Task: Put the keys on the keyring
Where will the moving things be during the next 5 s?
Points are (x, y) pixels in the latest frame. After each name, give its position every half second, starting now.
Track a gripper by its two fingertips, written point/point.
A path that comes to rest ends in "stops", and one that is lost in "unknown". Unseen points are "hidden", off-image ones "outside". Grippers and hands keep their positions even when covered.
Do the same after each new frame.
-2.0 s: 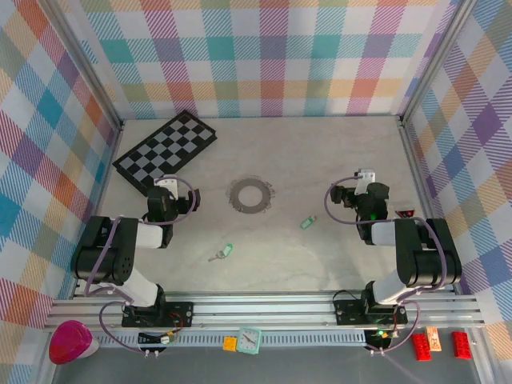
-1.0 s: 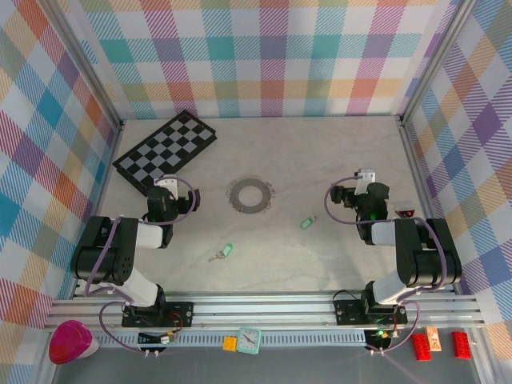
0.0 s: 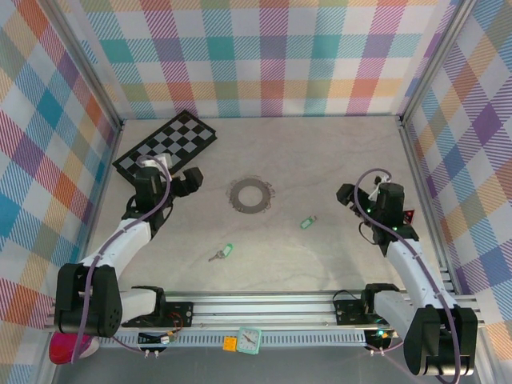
metal ring plate with keyrings: (250, 195) (250, 195) (250, 195) (250, 195) (250, 195) (250, 195) (250, 195) (253, 200) (258, 211) (263, 222) (264, 224)
robot's left gripper: (176, 177)/(198, 171) (212, 208)/(234, 206) (208, 215)/(230, 208) (185, 219)/(208, 208) (182, 228)/(204, 215) (183, 228)/(204, 215) (183, 228)/(205, 215) (181, 227)/(203, 215) (184, 224)/(205, 212) (196, 211)/(216, 205) (197, 209)/(217, 205)
robot's right gripper: (342, 190)/(360, 202) (322, 216)/(335, 227) (278, 215)/(291, 218) (248, 211)/(260, 211) (241, 207)/(252, 207) (239, 209)/(247, 209) (238, 210)/(244, 210) (240, 209)/(241, 209) (256, 223)/(257, 223) (269, 241)/(269, 241) (268, 245)/(274, 243)

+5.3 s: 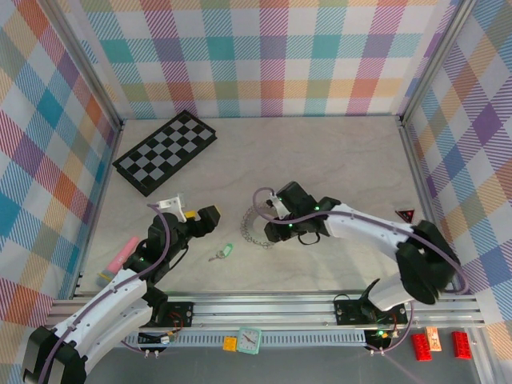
metal ring plate with keyrings: (265, 226) (265, 226) (265, 226) (265, 226) (265, 226) (265, 227) (264, 230) (257, 233) (251, 234) (255, 236) (263, 238)
robot's left gripper: (195, 212)/(215, 207) (186, 218)/(207, 208) (185, 218)/(205, 207) (184, 219)/(204, 207) (184, 220)/(204, 208) (184, 220)/(204, 208) (195, 196)/(217, 197) (215, 196)/(232, 206) (229, 208)/(244, 224) (233, 210)/(245, 225) (242, 220)/(247, 231)
robot's right gripper: (268, 235)/(277, 231) (264, 242)/(269, 232) (254, 248)/(258, 237) (256, 249)/(259, 240) (257, 244)/(258, 241) (256, 243)/(257, 243) (249, 237)/(250, 236) (248, 227)/(248, 226) (250, 223)/(250, 223) (252, 224)/(252, 224) (257, 228)/(257, 228)

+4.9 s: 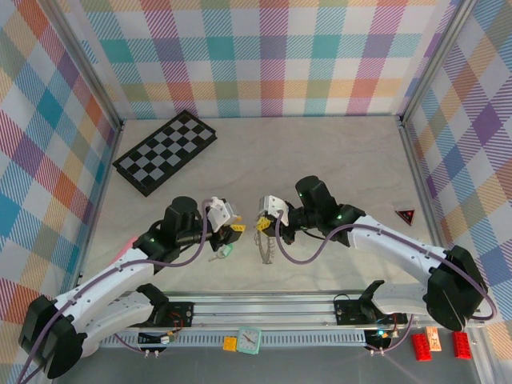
metal ring plate with keyrings: (264, 238) (258, 240) (252, 243) (255, 244) (258, 245) (261, 246) (255, 246) (257, 248) (258, 247) (256, 250) (253, 249)
robot's left gripper: (241, 219)/(245, 227) (246, 222)/(251, 235) (248, 220)/(254, 235) (248, 216)/(254, 229) (248, 214)/(255, 226) (243, 218)/(246, 223) (250, 235)/(252, 241) (252, 235)/(253, 240) (253, 236)/(254, 240) (251, 241)/(251, 241) (249, 240)/(249, 240)
robot's right gripper: (257, 228)/(257, 228) (257, 231)/(257, 230) (257, 234)/(257, 234) (258, 236)/(258, 236) (257, 236)/(257, 236) (259, 237)/(259, 236) (259, 235)/(259, 234) (257, 238)/(257, 237) (255, 237)/(255, 237) (253, 240)/(253, 239) (255, 246)/(254, 239)

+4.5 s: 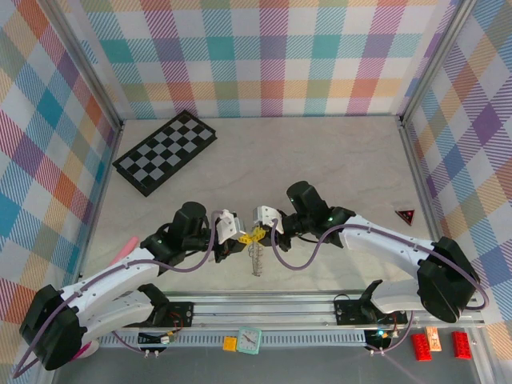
robot's right gripper: (253, 240)/(253, 239) (255, 246)/(254, 239) (256, 242)/(256, 241) (257, 243)/(257, 242) (259, 248)/(259, 235) (260, 248)/(260, 238) (258, 247)/(258, 242) (258, 245)/(258, 244) (258, 244)/(258, 244) (258, 244)/(258, 243) (261, 248)/(261, 234)

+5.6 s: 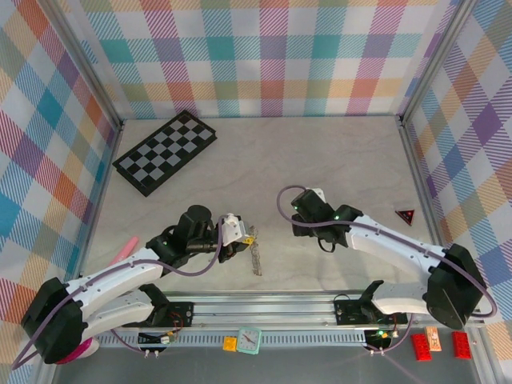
key with green tag: hidden hidden hidden (308, 222) hidden (308, 222) (309, 226) (311, 232) (311, 234) (312, 233) (308, 230)
robot's right gripper: (299, 223)/(319, 220) (310, 219)/(327, 223) (307, 219)/(317, 222) (306, 220)/(309, 221) (305, 222)/(311, 223) (301, 222)/(314, 224) (307, 222)/(312, 223) (306, 233)/(317, 234) (307, 228)/(318, 229) (310, 226)/(315, 227) (312, 222)/(313, 222)

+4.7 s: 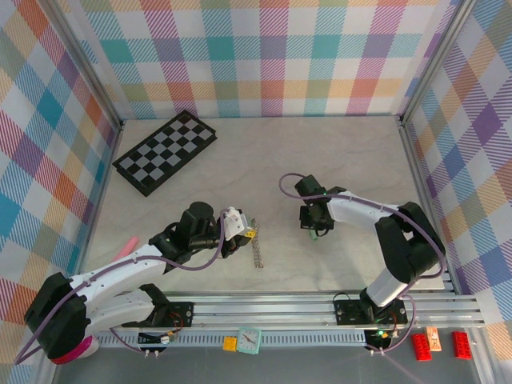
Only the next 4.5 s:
key with green tag: (312, 232) (306, 229) (306, 230) (308, 229) (310, 228) (308, 228) (301, 232) stops
robot's right gripper: (311, 224)/(313, 224) (311, 222)/(312, 222) (309, 225)/(314, 225) (313, 225)/(317, 225) (316, 224)/(319, 224) (315, 223)/(315, 223) (298, 226)/(299, 226) stops

